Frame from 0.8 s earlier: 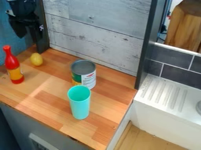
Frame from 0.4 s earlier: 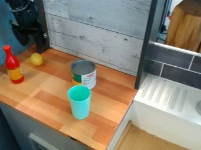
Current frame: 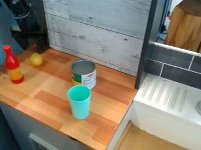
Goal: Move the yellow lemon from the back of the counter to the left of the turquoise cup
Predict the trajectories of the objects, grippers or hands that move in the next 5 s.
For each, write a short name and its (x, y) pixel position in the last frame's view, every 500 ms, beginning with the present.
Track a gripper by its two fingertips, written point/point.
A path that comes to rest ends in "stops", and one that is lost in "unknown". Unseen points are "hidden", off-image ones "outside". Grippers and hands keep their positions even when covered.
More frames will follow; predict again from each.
yellow lemon: (36, 59) (38, 59) (40, 59) (36, 59) (36, 53) (43, 49) (42, 63) (39, 79) (37, 94) (28, 102) (29, 101)
black gripper: (25, 50)/(43, 49) (27, 55)/(45, 54) (29, 61)/(47, 59) (29, 65)/(44, 64) (29, 60)/(44, 59) (37, 56)/(52, 57) (35, 69)/(50, 71) (32, 85)/(46, 89) (30, 99)/(43, 104) (21, 107)/(34, 113) (22, 106)/(35, 111)

